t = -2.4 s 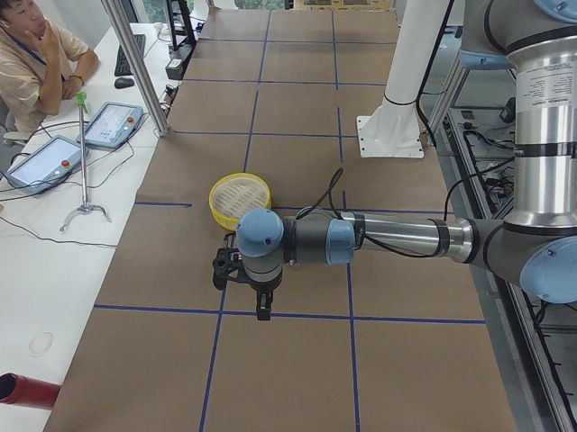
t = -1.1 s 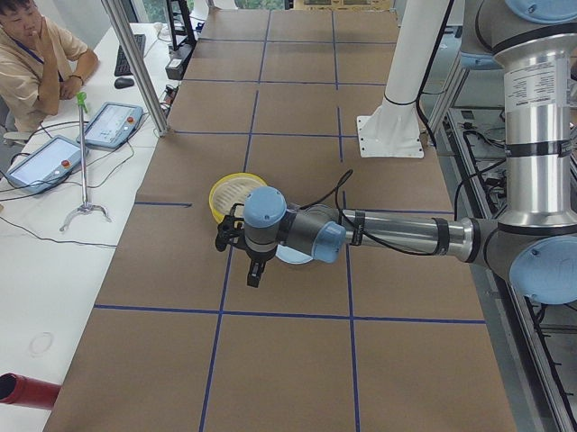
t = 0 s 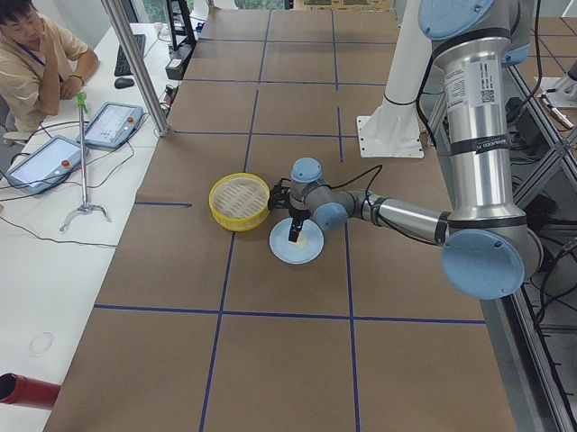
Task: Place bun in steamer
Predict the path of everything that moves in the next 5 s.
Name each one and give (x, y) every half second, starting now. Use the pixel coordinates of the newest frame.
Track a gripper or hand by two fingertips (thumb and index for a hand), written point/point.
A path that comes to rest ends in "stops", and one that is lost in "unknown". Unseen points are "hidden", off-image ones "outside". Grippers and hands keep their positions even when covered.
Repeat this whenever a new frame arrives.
pale white bun: (300, 241) (300, 241) (300, 241) (299, 238) (297, 231) (287, 220) (257, 200) (245, 193) stops
human hand on the left: (40, 34)/(42, 19) (41, 35)/(44, 20) (41, 36)/(44, 22) (41, 37)/(43, 23) (41, 38)/(43, 24) (41, 38)/(44, 26) (41, 39)/(45, 27) (41, 39)/(44, 27) (40, 38)/(42, 27) (39, 38)/(42, 27) (43, 44)/(52, 37)
robot's left gripper: (293, 242)/(301, 222) (291, 246)/(300, 228) (289, 249)/(298, 232) (289, 250)/(297, 235) (292, 245)/(295, 240) (281, 222)/(283, 217) (245, 199)/(247, 193) (246, 200)/(246, 194) (248, 201)/(249, 196) (245, 202)/(246, 195) (243, 203)/(245, 195)

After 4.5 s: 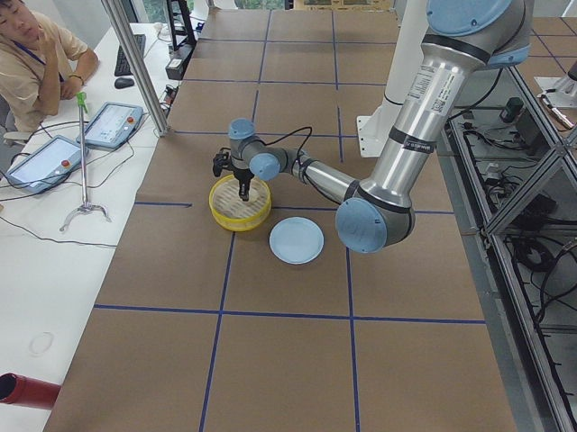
human hand on the left: (39, 38)/(41, 26) (43, 44)/(51, 36) (43, 47)/(56, 41) (38, 44)/(46, 35) (33, 42)/(37, 30) (29, 40)/(31, 28) (26, 40)/(27, 29) (22, 40)/(23, 30) (22, 40)/(22, 30) (25, 40)/(24, 30) (28, 40)/(25, 29)
robot's left gripper: (245, 202)/(246, 195) (244, 203)/(245, 195) (242, 206)/(245, 193) (233, 201)/(237, 182) (236, 238)/(244, 213) (259, 295)/(267, 264) (271, 310)/(274, 276) (274, 313)/(275, 279) (281, 316)/(282, 282) stops

